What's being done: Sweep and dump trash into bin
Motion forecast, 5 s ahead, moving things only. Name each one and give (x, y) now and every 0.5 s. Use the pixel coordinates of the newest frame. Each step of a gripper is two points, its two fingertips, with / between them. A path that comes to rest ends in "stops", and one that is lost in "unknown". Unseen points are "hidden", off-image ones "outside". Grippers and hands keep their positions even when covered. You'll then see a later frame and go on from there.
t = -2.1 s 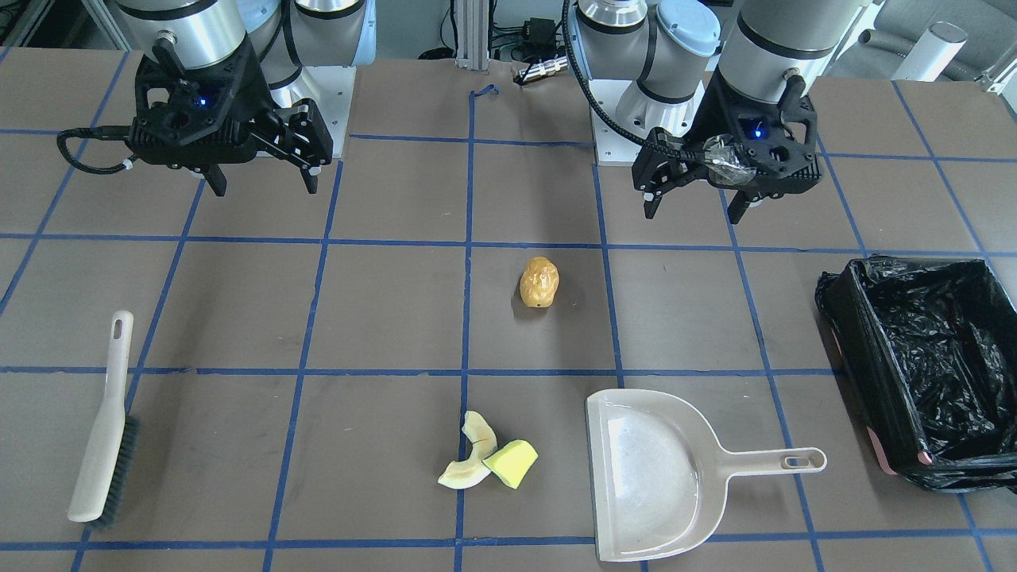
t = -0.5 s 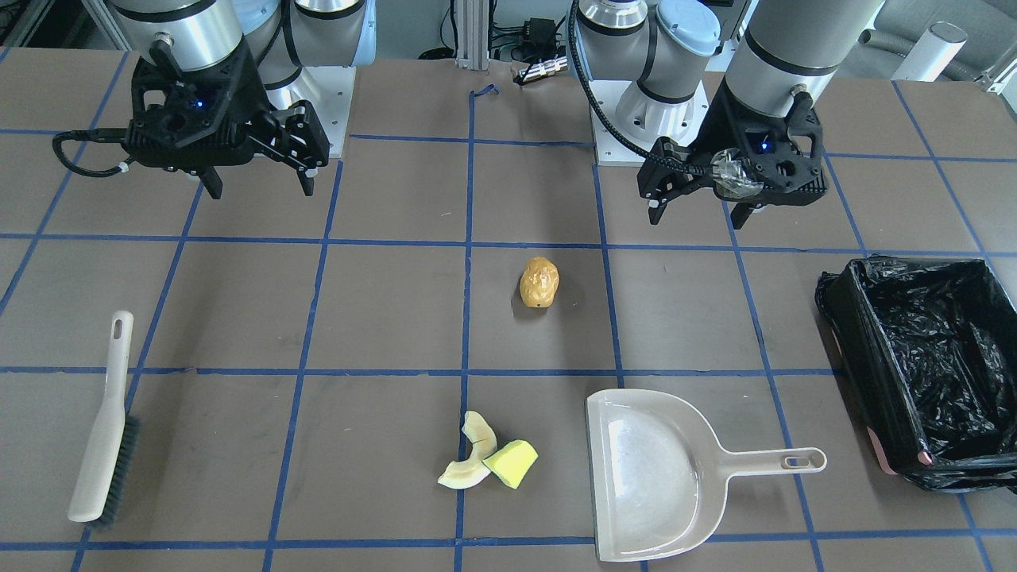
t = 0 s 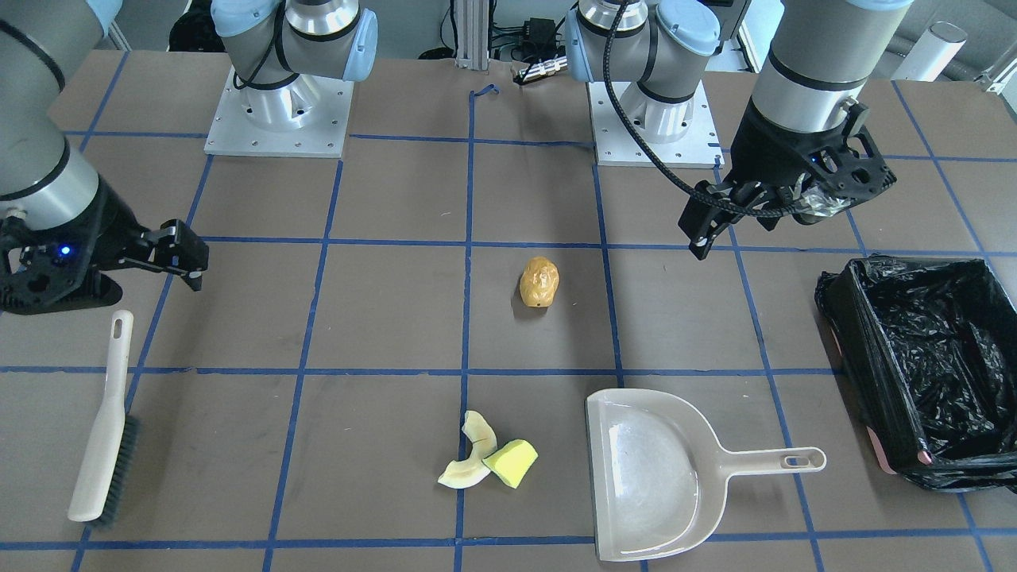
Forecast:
white hand brush: (105, 427) (105, 427) (105, 427) (105, 427) (105, 427) (120, 426) (164, 423) (208, 419) (266, 417) (355, 418) (418, 421)
robot's left gripper: (759, 230)/(695, 255) (744, 232)/(717, 285) (748, 296)/(745, 357) (754, 351)/(763, 416) (767, 385)/(779, 449) (764, 402)/(775, 466) (767, 415)/(780, 480) (765, 426)/(780, 490) (764, 441)/(774, 481) (770, 454)/(776, 477) (783, 454)/(789, 477)
robot's right gripper: (200, 278)/(119, 287) (139, 344)/(63, 353) (143, 347)/(80, 354) (159, 340)/(101, 345) (149, 340)/(100, 343) (145, 344)/(110, 346) (138, 346)/(119, 347) (174, 332)/(154, 333) (299, 312)/(280, 311) (391, 315)/(373, 315) (437, 322)/(420, 323)

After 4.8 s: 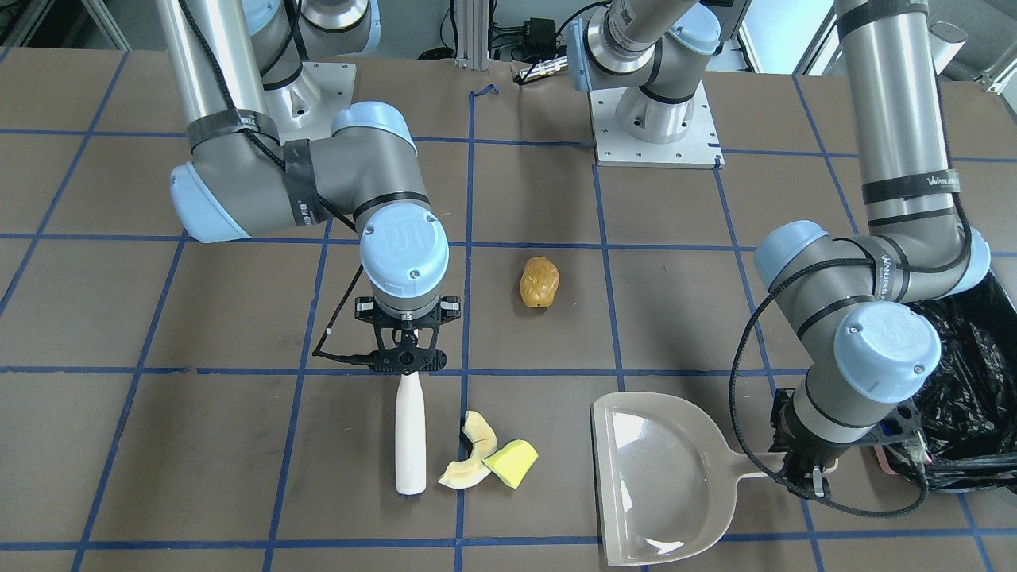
white hand brush: (410, 419) (432, 422) (476, 427) (522, 432) (564, 436) (600, 438) (596, 425) (527, 373) (477, 325) (467, 288) (458, 251)
white dustpan: (675, 477) (674, 472) (670, 471) (666, 471) (664, 470) (664, 470) (665, 467) (666, 451) (665, 427) (657, 384) (650, 341)
pale curved melon slice: (472, 453) (472, 453) (511, 456) (554, 459) (594, 461) (632, 462) (649, 459) (651, 444) (651, 421) (643, 378) (635, 336)
yellow and green sponge piece: (512, 462) (512, 462) (551, 475) (594, 488) (630, 500) (658, 509) (672, 510) (673, 494) (671, 469) (664, 424) (656, 379)
robot's left gripper: (779, 456)/(784, 479) (776, 453)/(782, 476) (762, 454)/(767, 477) (764, 455)/(769, 478) (764, 455)/(769, 478) (763, 456)/(768, 479) (764, 456)/(769, 479) (767, 450)/(772, 472) (766, 417)/(770, 439) (751, 371)/(755, 391) (741, 328)/(743, 347)
robot's right gripper: (426, 321)/(408, 321) (443, 323)/(426, 323) (464, 325)/(447, 325) (519, 335)/(502, 334) (577, 336)/(560, 336) (615, 334)/(597, 334) (598, 328)/(581, 329) (540, 295)/(521, 295) (476, 222)/(457, 222) (452, 188)/(436, 187) (473, 169)/(457, 166)

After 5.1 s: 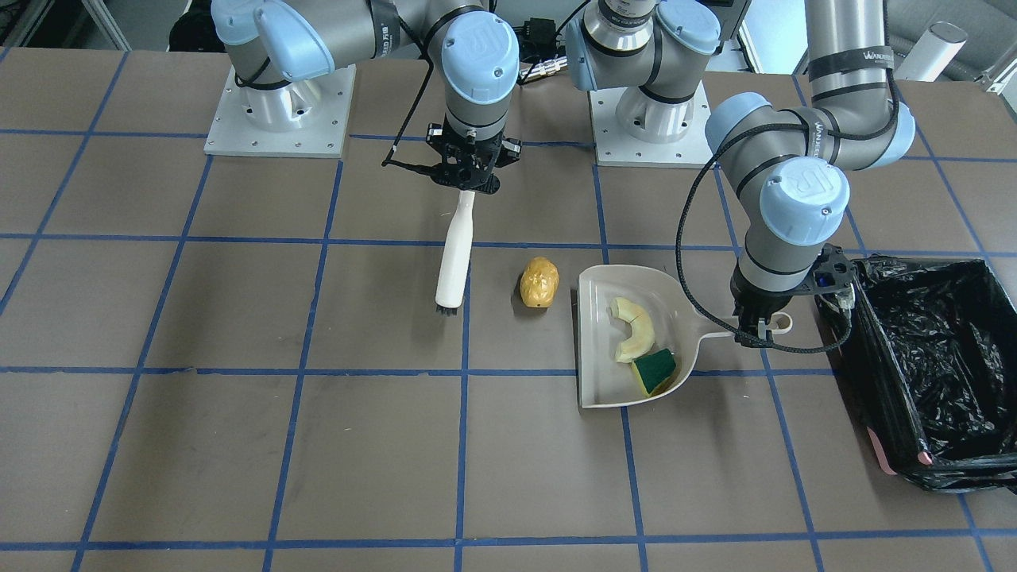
white hand brush: (456, 245) (476, 227) (488, 230) (498, 235) (511, 246) (530, 264) (568, 296) (592, 317) (568, 326) (481, 344) (395, 361)
yellow-brown potato: (539, 283) (539, 283) (539, 283) (539, 283) (544, 284) (557, 288) (599, 295) (625, 300) (628, 301) (634, 297) (639, 293)
pale curved melon slice: (634, 329) (630, 312) (629, 313) (628, 317) (627, 321) (627, 324) (636, 326) (643, 329) (647, 332) (653, 331) (659, 330)
yellow and green sponge piece: (655, 372) (649, 352) (648, 353) (647, 357) (647, 361) (647, 364) (648, 365) (649, 368) (652, 372) (658, 374) (664, 375)
robot's left gripper: (739, 322)/(741, 341) (731, 301)/(733, 319) (729, 306)/(732, 324) (727, 309)/(731, 327) (726, 310)/(730, 328) (725, 311)/(729, 329) (726, 311)/(730, 329) (727, 312)/(731, 330) (730, 315)/(734, 334) (727, 317)/(731, 335) (737, 314)/(742, 335)
robot's right gripper: (479, 164)/(464, 161) (503, 149)/(489, 145) (512, 145)/(497, 141) (525, 157)/(510, 154) (540, 179)/(525, 176) (565, 201)/(550, 198) (590, 221)/(575, 219) (619, 235)/(604, 233) (603, 240)/(587, 238) (544, 243)/(526, 241) (431, 259)/(412, 256)

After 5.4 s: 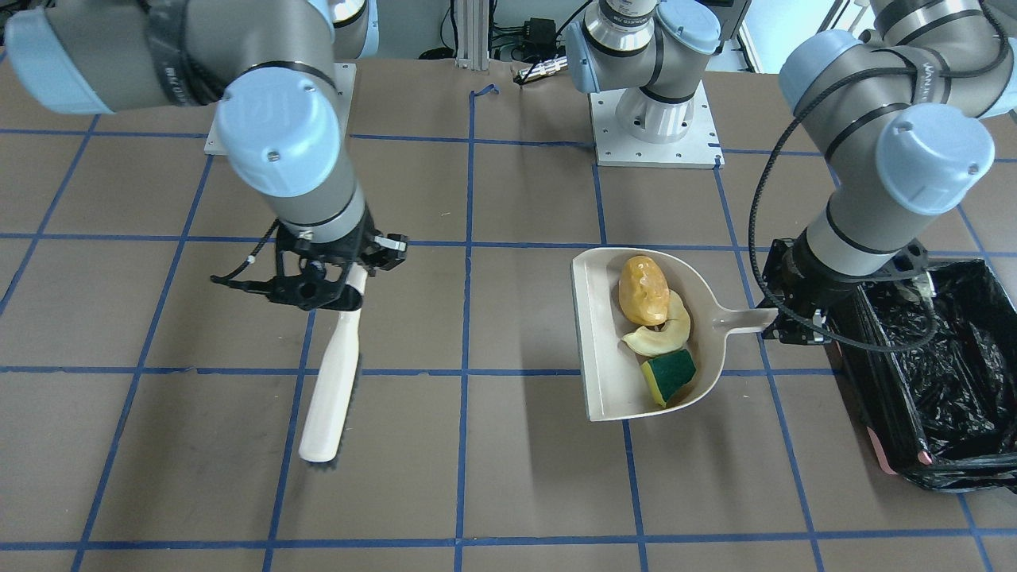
white hand brush: (334, 373) (243, 396) (153, 419) (87, 433) (93, 425) (99, 418) (104, 413) stops
white dustpan: (658, 332) (761, 314) (864, 295) (947, 286) (971, 303) (995, 320) (1015, 335) (1015, 341) stops
yellow-brown potato: (644, 291) (745, 275) (847, 258) (930, 251) (958, 267) (985, 284) (985, 296) (909, 297) (918, 322) (922, 336) (919, 336)
pale curved melon slice: (663, 329) (764, 314) (865, 299) (947, 292) (972, 309) (998, 326) (1015, 340) (1015, 344) (998, 340) (982, 347) (967, 364)
yellow and green sponge piece: (669, 377) (770, 359) (872, 341) (953, 331) (976, 346) (999, 362) (1015, 373) hidden hidden hidden hidden
robot's left gripper: (783, 317)/(789, 339) (894, 317)/(902, 339) (987, 297)/(995, 318) outside outside outside outside outside outside outside outside
robot's right gripper: (337, 275)/(317, 273) (218, 304)/(197, 303) (128, 337)/(107, 338) (118, 344)/(99, 345) (126, 334)/(106, 335) (129, 332)/(110, 332) (133, 329)/(114, 330) (139, 338)/(105, 338) (144, 339)/(84, 339) (104, 327)/(26, 328) (144, 252)/(52, 252)

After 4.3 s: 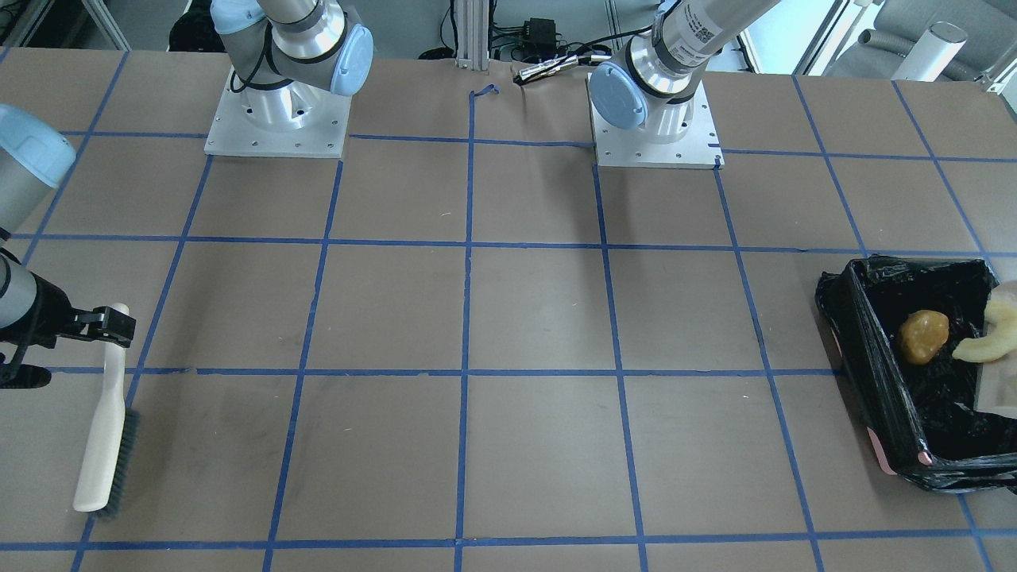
pale curved melon slice: (990, 338) (974, 356) (959, 373) (947, 386) stops
robot's right gripper: (128, 340)/(59, 340) (107, 292)/(19, 294) (202, 224)/(111, 223) (244, 204)/(158, 198) (262, 189)/(178, 188) stops

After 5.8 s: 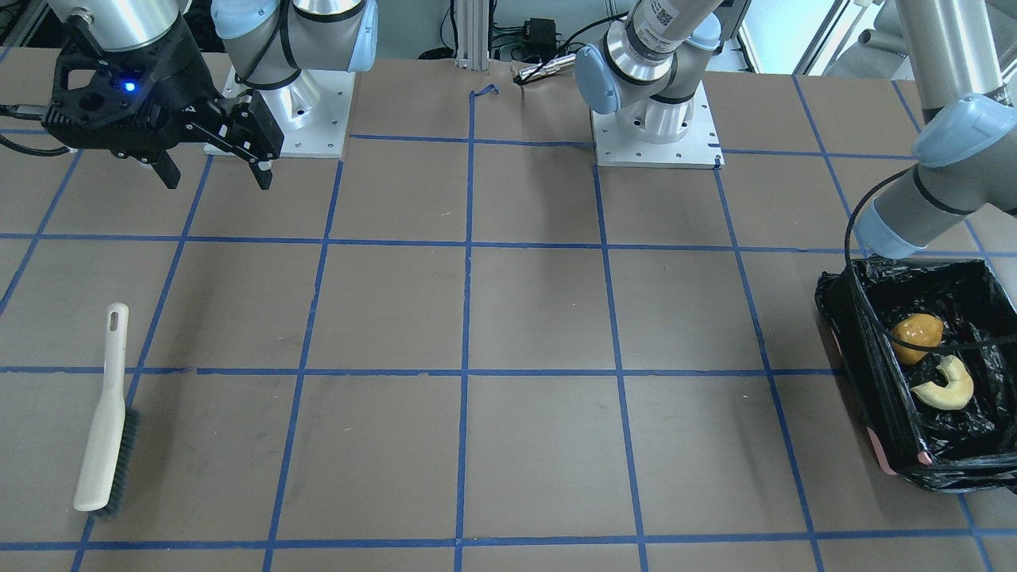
white dustpan: hidden hidden hidden hidden hidden hidden hidden hidden (977, 334) (866, 359) (768, 381)
robot's left gripper: outside outside outside outside outside outside outside outside outside outside (888, 378)/(889, 401)

